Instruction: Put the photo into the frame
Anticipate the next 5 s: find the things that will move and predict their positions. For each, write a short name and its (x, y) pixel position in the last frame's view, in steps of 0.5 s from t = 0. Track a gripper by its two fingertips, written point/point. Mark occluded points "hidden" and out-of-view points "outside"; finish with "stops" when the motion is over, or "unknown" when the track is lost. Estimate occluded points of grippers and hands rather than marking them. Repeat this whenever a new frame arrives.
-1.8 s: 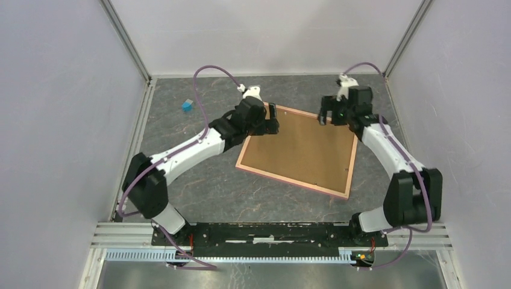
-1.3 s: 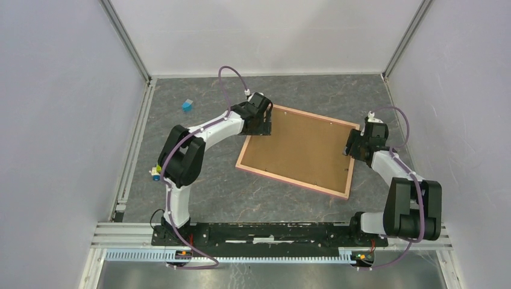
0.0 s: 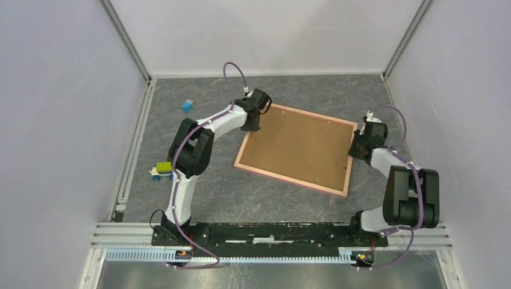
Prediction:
pink picture frame with photo: (300, 146) (300, 146) (299, 146) (298, 145) (298, 145) (297, 148) (301, 144) (315, 134) (319, 133) stops
robot's left gripper: (248, 130)/(252, 130) (246, 129)/(253, 129) (245, 130)/(253, 129) (247, 128)/(252, 127) (246, 128)/(250, 126) (244, 138)/(255, 132) (247, 162)/(262, 157) (279, 173)/(295, 176) (256, 137)/(274, 135) (274, 158)/(291, 161) (297, 165)/(311, 184)
robot's right gripper: (349, 151)/(352, 152) (349, 151)/(352, 152) (349, 151)/(352, 152) (348, 151)/(351, 152) (348, 151)/(351, 151) (340, 149)/(350, 152) (323, 122)/(339, 122) (281, 103)/(299, 97) (342, 129)/(363, 132) (357, 154)/(362, 157) (353, 153)/(360, 156)

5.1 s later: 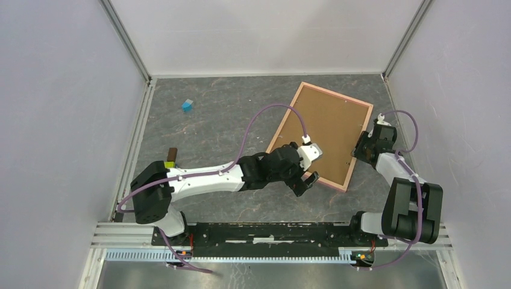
pink picture frame with photo: (322, 133) (321, 133) (319, 135) (319, 135) (314, 130) (308, 121) (311, 123) (329, 149) (336, 127) (337, 123) (330, 128)
robot's left gripper: (297, 165)/(311, 184) (305, 172)/(314, 195) (320, 178)/(317, 199) (326, 166)/(323, 178) (319, 164)/(319, 167) (302, 146)/(305, 150) (274, 122)/(277, 122) (285, 139)/(286, 137) (297, 110)/(298, 107) (296, 105)/(298, 102) (263, 105)/(278, 97)
robot's right gripper: (353, 152)/(361, 156) (354, 156)/(355, 156) (354, 157)/(354, 157) (353, 155)/(353, 155) (348, 135)/(364, 141) (362, 113)/(388, 119) (363, 111)/(389, 116) (360, 114)/(386, 119) (358, 116)/(383, 120) (356, 117)/(381, 121) (331, 126)/(355, 125)

